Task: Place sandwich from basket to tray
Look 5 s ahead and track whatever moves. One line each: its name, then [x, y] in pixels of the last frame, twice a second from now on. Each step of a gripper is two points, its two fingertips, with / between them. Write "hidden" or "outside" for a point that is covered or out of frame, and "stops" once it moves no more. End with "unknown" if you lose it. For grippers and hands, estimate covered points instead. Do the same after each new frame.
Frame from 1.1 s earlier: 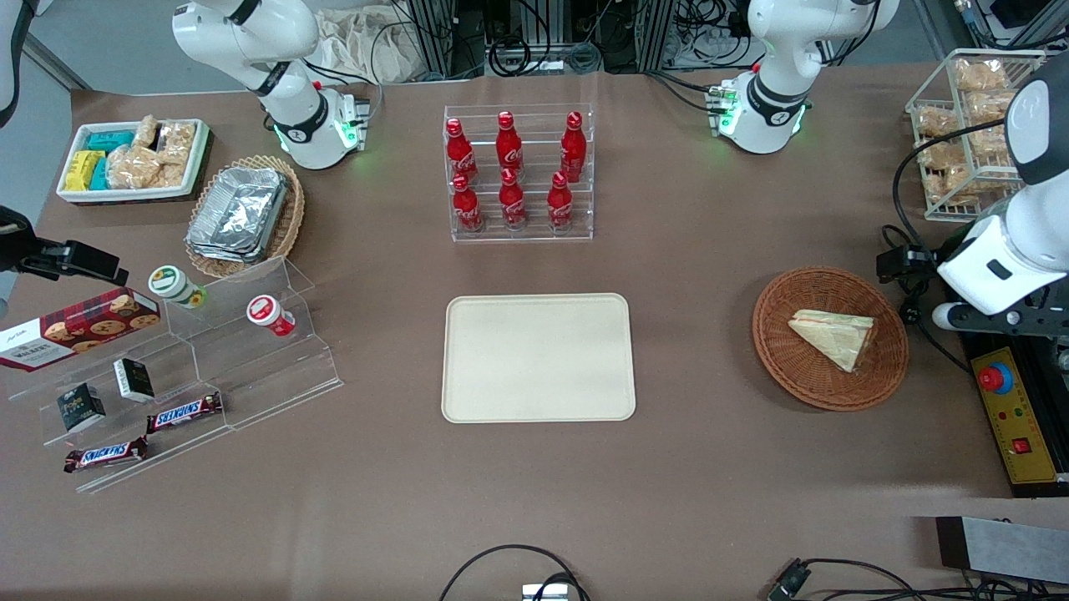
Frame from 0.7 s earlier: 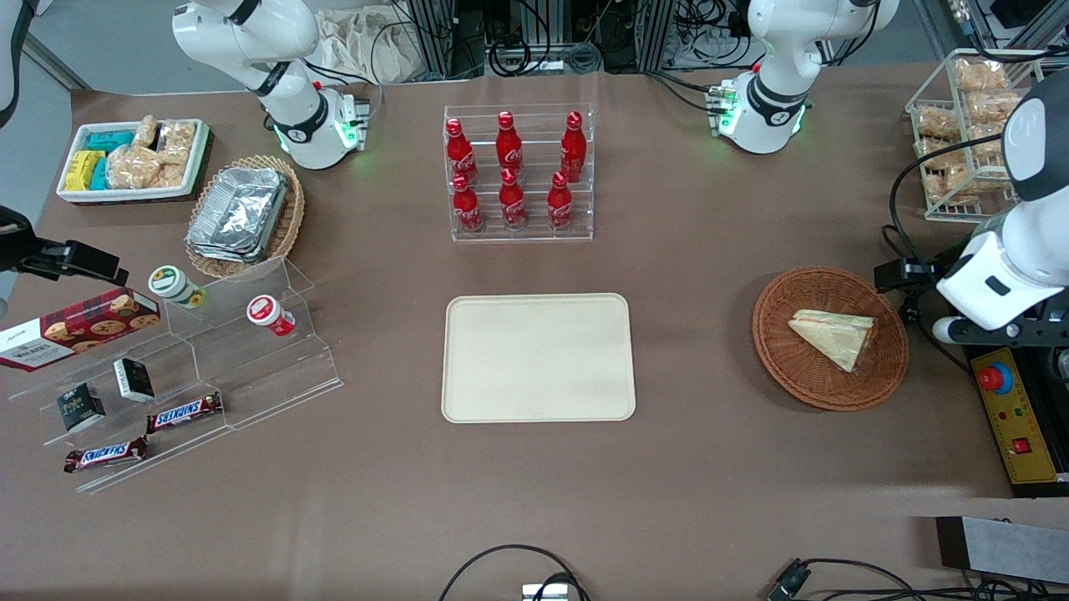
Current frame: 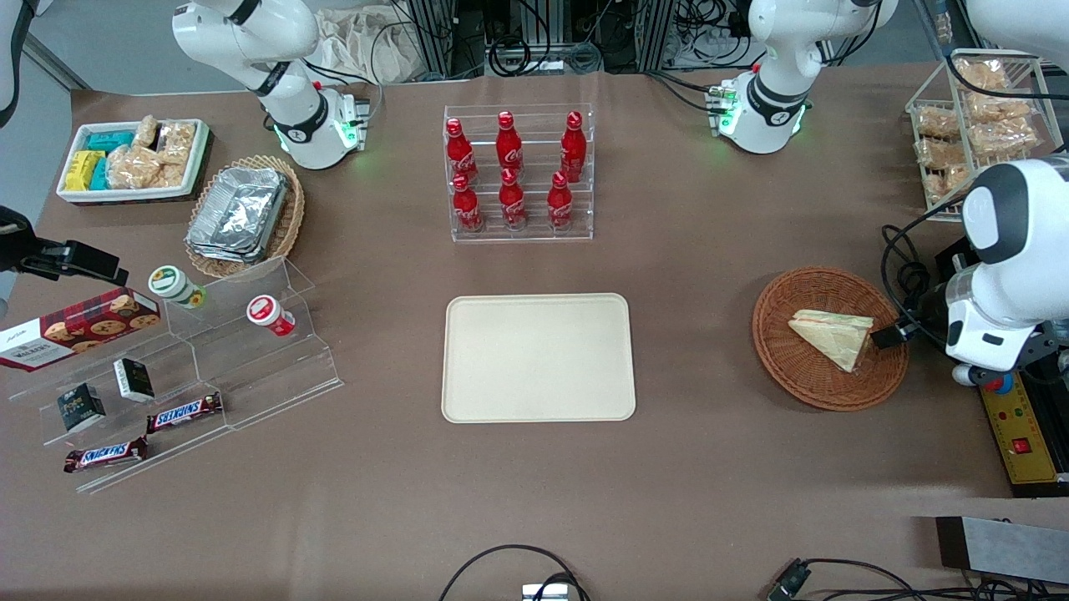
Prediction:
wrapped triangular sandwich: [835, 337] [835, 337] [835, 337] [799, 339] [760, 341] [715, 342] [626, 339] hidden hidden [600, 357] [600, 357]
gripper: [876, 338]/[921, 314] [849, 337]/[885, 312] [839, 336]/[872, 311] [844, 347]/[858, 333] [837, 349]/[844, 343] [730, 347]/[740, 344] [608, 357]/[617, 357] [594, 358]/[610, 358] [601, 368]/[650, 364] [705, 333]/[762, 331] [799, 295]/[858, 300]

